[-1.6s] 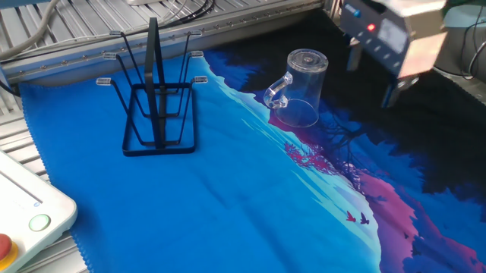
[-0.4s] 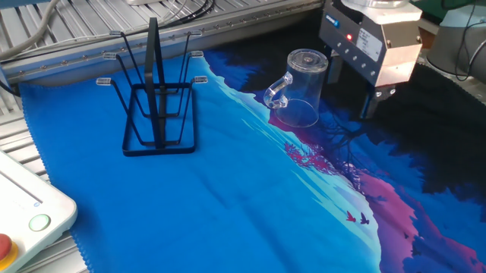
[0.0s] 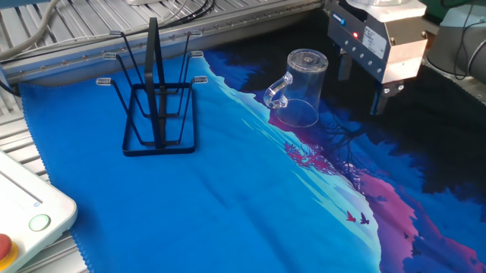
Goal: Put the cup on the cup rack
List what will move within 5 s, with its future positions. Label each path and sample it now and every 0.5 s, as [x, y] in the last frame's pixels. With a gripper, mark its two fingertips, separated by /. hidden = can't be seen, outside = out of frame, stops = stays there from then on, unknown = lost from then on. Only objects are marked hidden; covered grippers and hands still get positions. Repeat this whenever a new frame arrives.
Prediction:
robot gripper: [343, 79]/[376, 114] [344, 79]/[378, 112] [345, 78]/[381, 110] [339, 75]/[377, 107] [338, 74]/[381, 105] [349, 77]/[402, 105] [344, 79]/[403, 106] [337, 81]/[402, 111] [330, 84]/[402, 115] [327, 82]/[391, 112] [324, 77]/[377, 108]

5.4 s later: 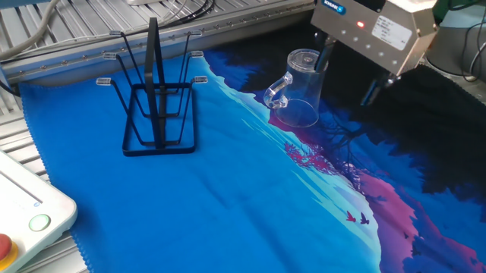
robot gripper: [318, 71]/[365, 105] [330, 70]/[379, 100] [339, 74]/[390, 103] [335, 71]/[378, 103] [330, 69]/[368, 105] [329, 70]/[367, 105] [328, 70]/[366, 105] [333, 68]/[371, 103] [350, 64]/[389, 97] [360, 61]/[400, 91] [361, 59]/[399, 89]

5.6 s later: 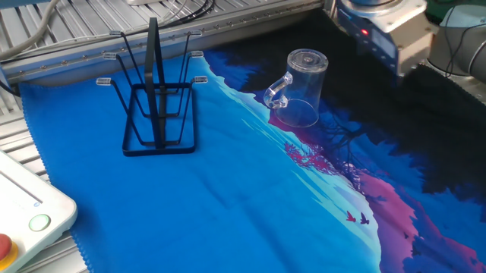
robot gripper: [361, 56]/[397, 86] [343, 52]/[375, 81] [326, 53]/[357, 83] [313, 58]/[344, 88] [313, 62]/[346, 91] [314, 59]/[348, 87] [315, 51]/[349, 78] [304, 48]/[337, 75] [295, 48]/[328, 76] [288, 49]/[322, 78] [297, 60]/[337, 88]

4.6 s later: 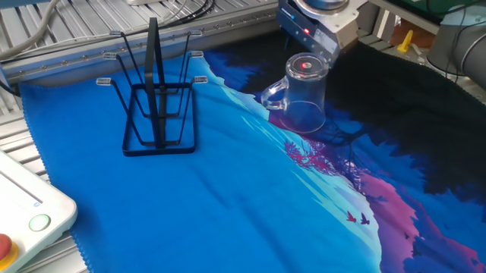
robot gripper: [286, 49]/[320, 79] [301, 64]/[342, 90] [319, 82]/[370, 105] [328, 94]/[377, 118] [335, 103]/[379, 130] [341, 113]/[381, 142] [336, 113]/[374, 145] [354, 101]/[395, 132] [373, 89]/[418, 118] [365, 80]/[412, 108] [357, 70]/[407, 98]

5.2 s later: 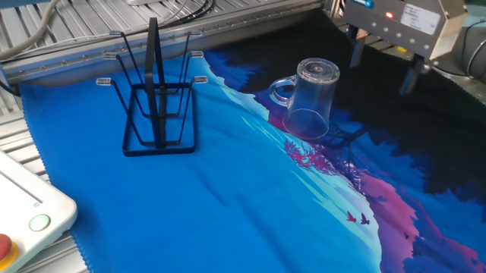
robot gripper: [354, 66]/[405, 94] [354, 62]/[385, 80] [354, 60]/[369, 69] [348, 60]/[354, 64] [339, 59]/[345, 62] [330, 58]/[348, 69] [315, 54]/[351, 75] [300, 55]/[342, 79] [288, 58]/[338, 88] [289, 64]/[336, 91] [294, 66]/[337, 91]

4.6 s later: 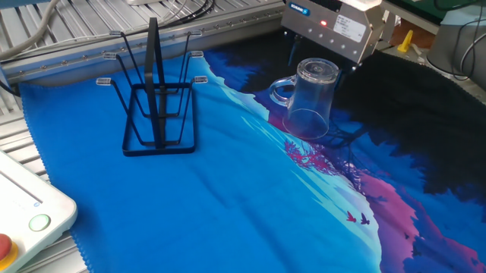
clear cup with handle: [308, 98] [308, 98] [308, 98] [308, 98] [310, 98] [314, 96] [318, 92] [327, 84] [332, 82] [338, 81] [342, 80]
robot gripper: [289, 65]/[336, 91] [294, 66]/[338, 91] [296, 66]/[340, 91] [295, 67]/[336, 90] [299, 68]/[337, 90] [303, 64]/[341, 87] [309, 60]/[347, 83] [318, 52]/[358, 76] [323, 50]/[364, 74] [329, 48]/[371, 73] [333, 47]/[377, 71]

